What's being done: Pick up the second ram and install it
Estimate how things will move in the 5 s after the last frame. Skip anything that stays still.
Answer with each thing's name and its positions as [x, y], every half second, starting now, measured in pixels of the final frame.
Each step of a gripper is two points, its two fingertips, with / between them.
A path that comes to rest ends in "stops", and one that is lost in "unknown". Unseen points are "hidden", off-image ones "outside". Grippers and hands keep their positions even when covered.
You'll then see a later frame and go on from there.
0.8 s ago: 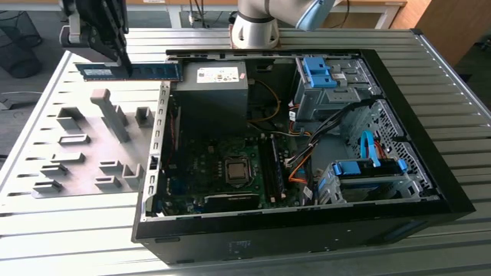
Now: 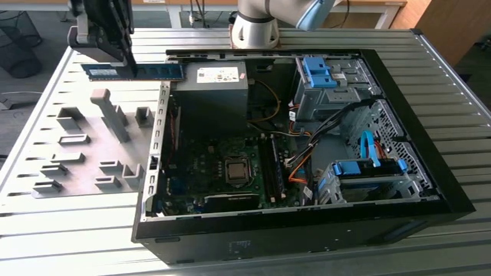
blue RAM stick: [133, 72] [132, 72] [132, 72] [132, 72] [132, 72] [137, 72] [144, 72] [151, 72] [156, 72] [162, 72] [167, 72]
gripper: [132, 82]/[131, 84] [130, 82]/[129, 85] [130, 82]/[129, 85] [130, 82]/[130, 85] [130, 82]/[130, 85] [133, 82]/[133, 84] [142, 82]/[141, 84] [147, 82]/[147, 84] [153, 81]/[152, 84] [158, 81]/[157, 83] [162, 81]/[162, 83]

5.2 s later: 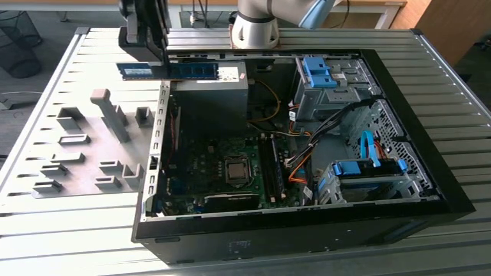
blue RAM stick: [169, 71] [173, 71] [178, 71] [183, 71] [186, 71] [189, 71] [192, 71] [195, 71] [199, 71] [203, 71] [207, 71]
gripper: [164, 81]/[164, 83] [168, 81]/[168, 83] [173, 81]/[173, 83] [177, 80]/[177, 82] [180, 80]/[180, 82] [183, 80]/[183, 82] [187, 80]/[186, 82] [190, 80]/[190, 82] [193, 80]/[193, 82] [197, 79]/[197, 82] [201, 79]/[201, 81]

